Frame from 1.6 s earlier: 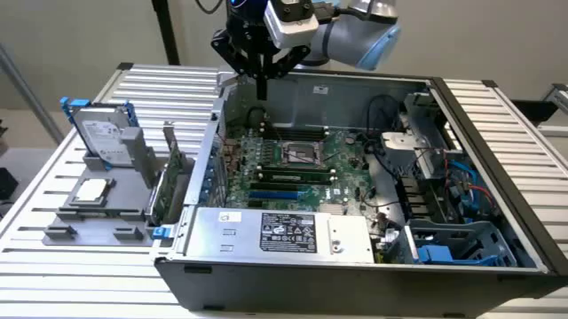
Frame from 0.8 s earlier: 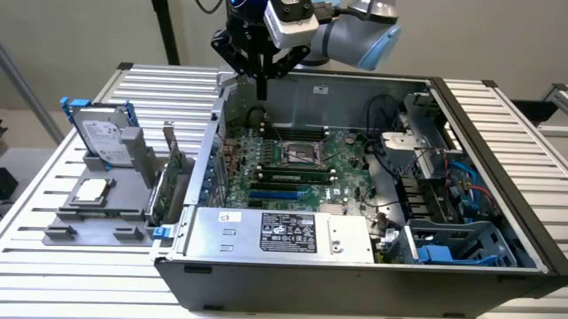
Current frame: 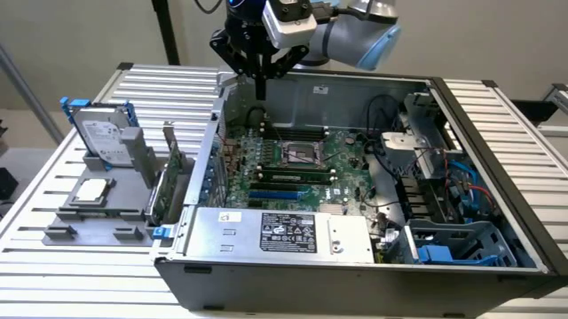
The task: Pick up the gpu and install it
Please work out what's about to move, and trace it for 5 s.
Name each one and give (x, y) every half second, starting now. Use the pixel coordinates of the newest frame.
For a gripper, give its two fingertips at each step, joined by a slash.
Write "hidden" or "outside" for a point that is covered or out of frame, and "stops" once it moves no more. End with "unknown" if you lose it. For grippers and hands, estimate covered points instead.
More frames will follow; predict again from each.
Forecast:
gripper: (261, 97)/(261, 97) (248, 99)/(248, 99) (232, 103)/(232, 103) (216, 107)/(215, 107) (199, 111)/(198, 111) (182, 114)/(181, 114) (166, 117)/(166, 117) (151, 121)/(151, 121) (144, 122)/(144, 122) stops

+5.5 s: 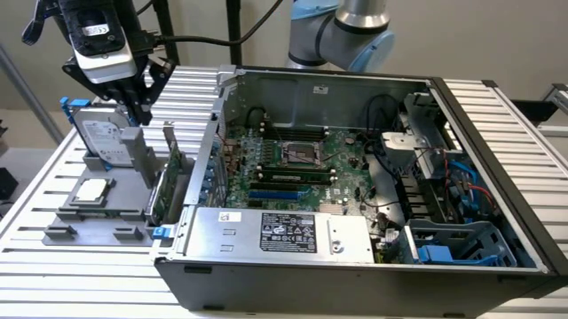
gripper: (145, 122)/(143, 122) (153, 122)/(134, 121) (157, 126)/(130, 125) (156, 131)/(130, 129) (155, 136)/(130, 134) (156, 140)/(130, 138) (157, 144)/(132, 143) (158, 149)/(134, 147) (160, 153)/(135, 151) (161, 157)/(137, 155) (162, 161)/(139, 159)

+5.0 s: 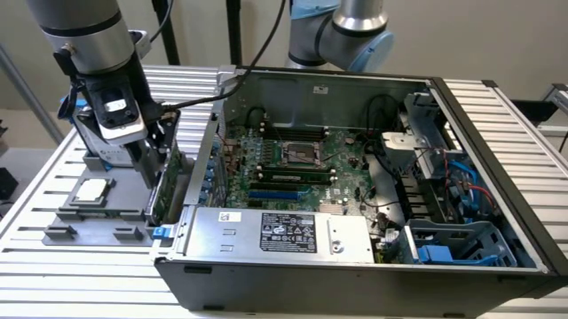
gripper: (162, 161)/(139, 159) (164, 164)/(140, 163) (165, 168)/(142, 167) (166, 172)/(144, 170) (167, 175)/(145, 174) (169, 179)/(147, 177) (171, 180)/(149, 179) (172, 183)/(151, 181) (173, 184)/(151, 183) stops

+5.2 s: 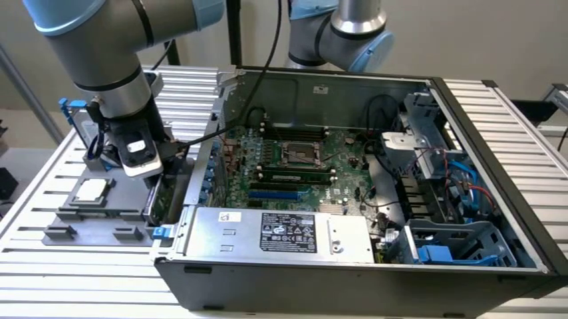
green graphics card: (163, 186) (163, 186) (163, 186) (163, 186) (163, 185) (162, 183) (160, 180) (156, 173) (152, 164) (148, 155) (144, 146)
gripper: (168, 184)/(157, 184) (167, 184)/(157, 184) (167, 184)/(157, 184) (167, 184)/(157, 184) (167, 184)/(157, 183) (166, 182)/(156, 181) (165, 177)/(154, 176) (162, 170)/(151, 170) (159, 161)/(148, 161) (155, 151)/(144, 151) (151, 141)/(139, 140)

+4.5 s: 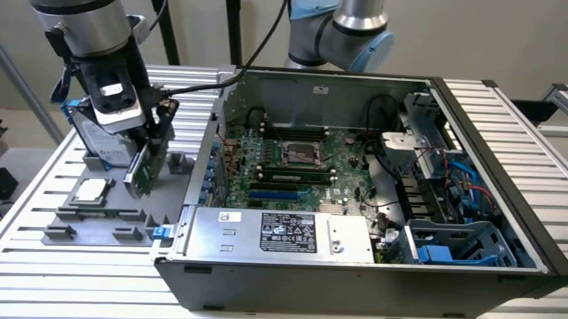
green graphics card: (148, 155) (144, 146) (141, 135) (138, 125) (149, 117) (160, 109) (172, 101) (188, 99) (205, 99) (222, 98) (240, 98)
gripper: (155, 151)/(144, 151) (151, 141)/(139, 140) (148, 129)/(135, 129) (145, 117)/(132, 116) (149, 103)/(135, 103) (161, 91)/(146, 90) (177, 86)/(163, 85) (195, 86)/(181, 85) (213, 86)/(199, 85) (231, 86)/(217, 85) (249, 86)/(235, 86)

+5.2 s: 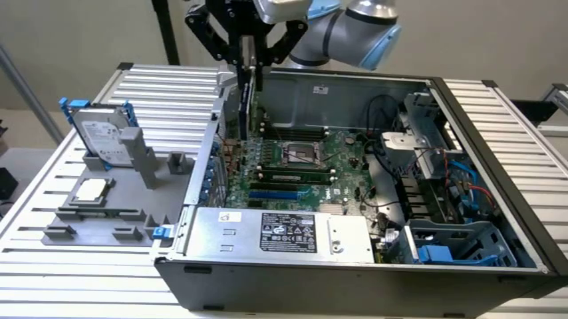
green graphics card: (247, 98) (266, 100) (284, 103) (301, 108) (317, 113) (320, 114) (324, 116) (327, 118) (330, 119) stops
gripper: (255, 87)/(242, 86) (272, 90)/(259, 89) (289, 94)/(275, 93) (304, 99)/(291, 98) (319, 104)/(306, 103) (332, 110)/(320, 109) stops

